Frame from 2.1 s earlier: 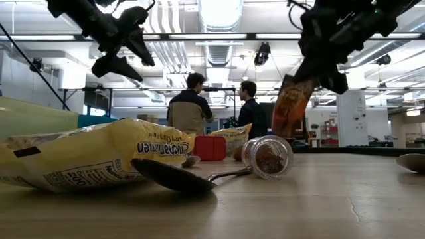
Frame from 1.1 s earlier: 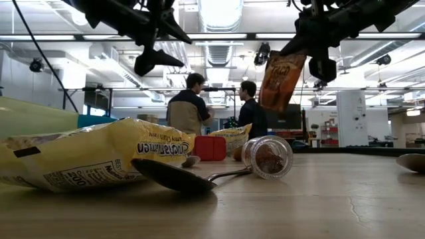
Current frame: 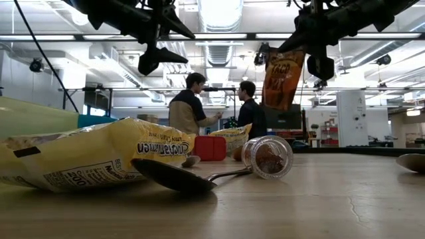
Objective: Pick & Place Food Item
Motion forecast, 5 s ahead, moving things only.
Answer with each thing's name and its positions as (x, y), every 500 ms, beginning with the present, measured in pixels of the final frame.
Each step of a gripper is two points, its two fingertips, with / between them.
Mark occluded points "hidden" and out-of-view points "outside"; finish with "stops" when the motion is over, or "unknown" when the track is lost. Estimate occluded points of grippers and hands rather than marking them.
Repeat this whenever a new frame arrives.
orange taco mix packet: (283, 78) (281, 77) (275, 70) (275, 70) (275, 70) (275, 69) (274, 64) (272, 58) (269, 51) (267, 41) (252, 30)
robot's left gripper: (187, 61)/(194, 38) (187, 61)/(194, 37) (191, 56)/(197, 32) (191, 55)/(197, 31) (191, 54)/(197, 30) (192, 51)/(196, 26) (196, 39)/(197, 12) (201, 26)/outside (201, 26)/outside (221, 15)/outside (242, 15)/outside
robot's right gripper: (278, 52)/(278, 52) (277, 50)/(277, 50) (274, 44)/(274, 44) (274, 43)/(274, 44) (274, 43)/(274, 44) (274, 42)/(274, 42) (273, 39)/(273, 39) (272, 35)/(272, 35) (270, 26)/(270, 26) (265, 17)/(265, 17) (256, 4)/(256, 5)

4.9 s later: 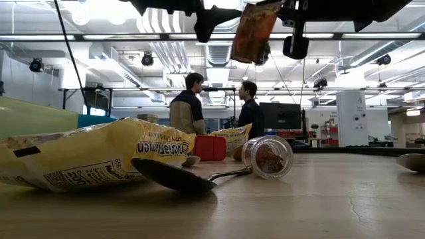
orange taco mix packet: (254, 33) (244, 19) (240, 11) (235, 9) (205, 33) (168, 63) (132, 94) (112, 109) hidden hidden hidden
robot's left gripper: (240, 13)/outside (245, 12)/outside outside outside outside (168, 41)/(168, 41) (134, 81)/(134, 81) (113, 96)/(113, 96) (119, 111)/(120, 111) (118, 123)/(118, 123) (117, 127)/(117, 127)
robot's right gripper: (256, 7)/(256, 7) outside outside outside outside outside outside outside stops

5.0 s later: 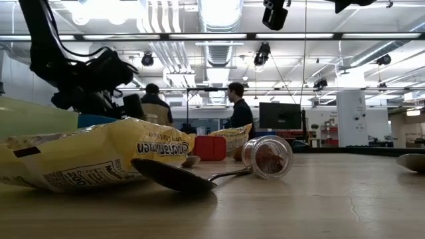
robot's left gripper: (117, 127)/(117, 127) (117, 127)/(117, 127) (119, 129)/(123, 127) (123, 130)/(127, 129) (124, 132)/(128, 130) (120, 131)/(134, 127) (119, 122)/(138, 115) (125, 111)/(142, 103) (131, 103)/(147, 93) (137, 88)/(153, 81) (152, 74)/(166, 63)

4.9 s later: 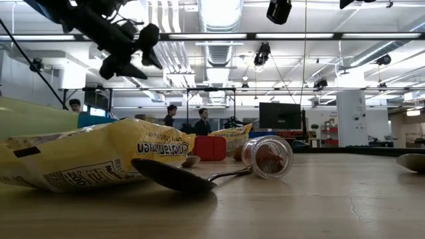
robot's left gripper: (148, 78)/(163, 68) (166, 58)/(176, 41) (172, 49)/(179, 26) (170, 55)/(178, 31) (158, 60)/(167, 38) (160, 60)/(167, 38) (153, 65)/(160, 43) (152, 65)/(158, 44) (152, 64)/(159, 42) (152, 64)/(159, 42) (156, 68)/(170, 45)
robot's right gripper: outside outside outside/(246, 18) (270, 64)/(281, 74) (274, 113)/(289, 116) (266, 136)/(284, 137) (268, 150)/(284, 148) (274, 152)/(277, 151) (276, 158)/(284, 157) (277, 156)/(278, 156) (271, 102)/(271, 103)

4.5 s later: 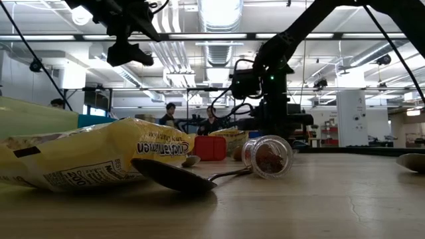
green-handled spoon: hidden hidden hidden (263, 50) (255, 47) (247, 43) (246, 41) (247, 40) (244, 34) (244, 29) (173, 30)
yellow ramen packet: (228, 141) (224, 141) (221, 141) stops
robot's left gripper: (152, 64)/(159, 42) (156, 68)/(170, 45) (205, 51)/(214, 24) (218, 55)/(226, 28) (219, 55)/(226, 31) (222, 44)/(224, 39) (221, 47)/(226, 29) (220, 48)/(225, 29) (223, 37)/(224, 33) (222, 29)/(223, 24) (167, 27)/(169, 22)
robot's right gripper: (277, 156)/(278, 156) (271, 102)/(271, 103) (274, 53)/(275, 54) (260, 55)/(260, 56) (250, 48)/(251, 49) (247, 47)/(247, 48) (246, 46)/(246, 47) (245, 42)/(246, 43) (243, 36)/(243, 37) (240, 26)/(245, 42) outside/(255, 26)

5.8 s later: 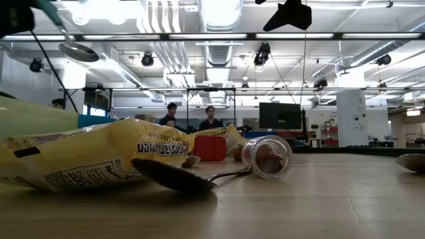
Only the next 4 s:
yellow ramen packet: (93, 155) (93, 155) (93, 155) (94, 155) (95, 156) (97, 156) (101, 157) stops
metal spoon: (189, 176) (189, 176) (189, 176) (190, 176) (198, 176) stops
light green bin: (37, 141) (37, 141) (37, 141) (41, 140) (45, 139) (48, 139) stops
robot's left gripper: (57, 8)/(56, 1) (18, 13)/(14, 5) outside outside outside outside outside outside outside
robot's right gripper: (258, 4)/(265, 29) (256, 3)/(266, 29) (255, 2)/(268, 29) (255, 1)/(268, 28) (256, 0)/(268, 28) outside/(268, 27) outside/(268, 28) (259, 2)/(268, 30) (255, 32)/(264, 54)

